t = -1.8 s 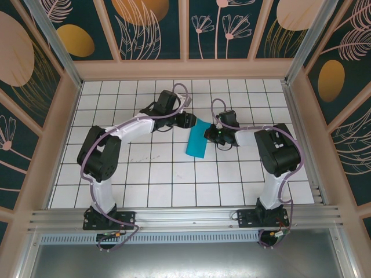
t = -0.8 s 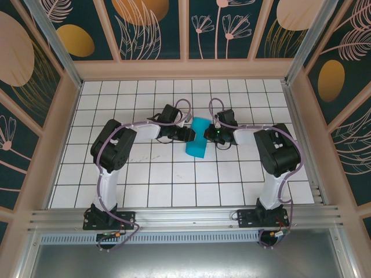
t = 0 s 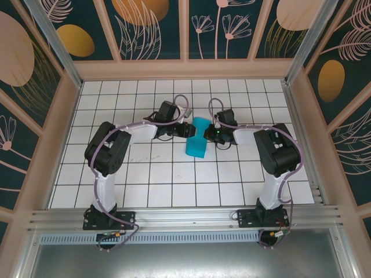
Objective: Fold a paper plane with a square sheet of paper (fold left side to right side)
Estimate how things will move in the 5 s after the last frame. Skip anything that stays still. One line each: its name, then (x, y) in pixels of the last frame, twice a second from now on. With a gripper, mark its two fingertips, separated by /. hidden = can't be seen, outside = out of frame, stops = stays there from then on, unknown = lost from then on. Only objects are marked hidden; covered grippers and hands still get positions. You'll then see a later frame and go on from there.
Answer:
robot's left gripper: (191, 131)/(196, 132) (193, 138)/(197, 138) (193, 138)/(197, 139) (193, 138)/(197, 139) (190, 144)/(193, 145) (189, 153)/(191, 155) (192, 139)/(195, 141) (190, 147)/(193, 148) (186, 157)/(189, 159) (195, 134)/(198, 136) (193, 140)/(196, 141)
robot's right gripper: (205, 136)/(205, 136) (205, 136)/(205, 136) (203, 129)/(203, 129) stops

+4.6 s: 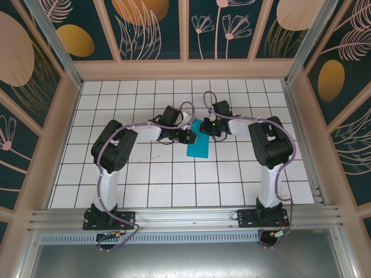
robot's left gripper: (194, 138)/(196, 139) (193, 140)/(196, 141) (193, 140)/(195, 141) (193, 138)/(196, 139) (196, 131)/(200, 132) (195, 131)/(199, 131) (194, 122)/(197, 122) (191, 114)/(195, 114) (177, 109)/(183, 109) (184, 133)/(188, 133) (192, 139)/(196, 138)
robot's right gripper: (201, 130)/(201, 130) (202, 126)/(203, 127) (201, 147)/(201, 147) (203, 151)/(203, 151) (203, 151)/(204, 151) (203, 152)/(204, 152) (204, 152)/(204, 152) (204, 153)/(204, 153) (206, 154)/(206, 154) (215, 137)/(221, 140) (214, 142)/(222, 145)

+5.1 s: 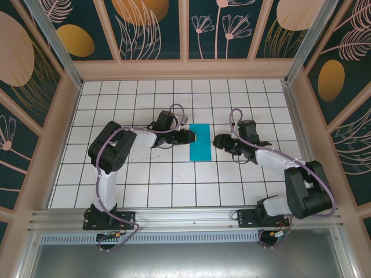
robot's left gripper: (192, 139)/(196, 139) (191, 139)/(195, 139) (191, 140)/(195, 139) (191, 140)/(195, 139) (183, 130)/(190, 132) (193, 145)/(203, 151) (202, 149)/(214, 158) (199, 148)/(210, 158) (202, 151)/(206, 154) (203, 154)/(203, 154) (205, 148)/(206, 148)
robot's right gripper: (214, 142)/(222, 145) (211, 141)/(218, 145) (207, 135)/(213, 140) (206, 136)/(210, 139) (206, 134)/(208, 136) (205, 131)/(206, 132) (204, 132)/(206, 133) (204, 132)/(206, 133) (204, 131)/(206, 132) (205, 125)/(209, 128) (224, 125)/(228, 127)

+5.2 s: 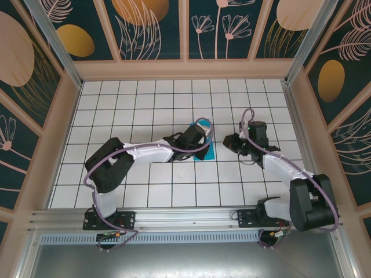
robot's left gripper: (205, 148)/(206, 148) (204, 149)/(205, 149) (202, 148)/(202, 148) (196, 145)/(197, 145) (194, 145)/(195, 145) stops
robot's right gripper: (223, 141)/(224, 141) (209, 153)/(210, 153) (211, 155)/(211, 155) (211, 155)/(211, 155) (211, 155)/(211, 155) (211, 155)/(211, 155) (211, 155)/(211, 155) (212, 152)/(212, 152) (207, 137)/(207, 137) (200, 139)/(201, 139) (201, 141)/(201, 141)

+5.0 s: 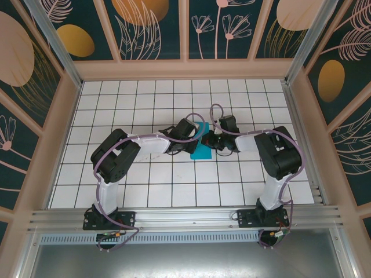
robot's left gripper: (192, 144)/(193, 145) (190, 143)/(193, 144) (193, 144)/(196, 146) (195, 151)/(198, 152) (193, 153)/(196, 153) stops

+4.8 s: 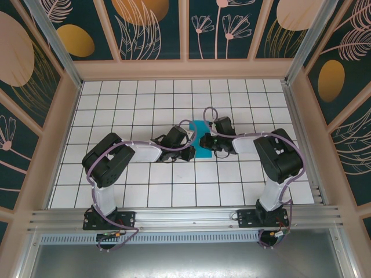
robot's left gripper: (192, 153)/(193, 153) (193, 153)/(193, 153) (193, 153)/(194, 153) (193, 153)/(194, 153) (198, 148)/(200, 148) (199, 149)/(200, 149) (196, 152)/(197, 152) (192, 156)/(193, 156) (189, 157)/(190, 158) (179, 155)/(186, 156) (186, 139)/(197, 141)
robot's right gripper: (201, 143)/(201, 143) (210, 137)/(210, 137) (210, 130)/(210, 130) (201, 142)/(202, 142) (201, 142)/(202, 142) (201, 142)/(202, 142) (201, 142)/(202, 142) (201, 143)/(202, 143) (201, 143)/(202, 143) (204, 134)/(205, 135) (217, 134)/(227, 138)

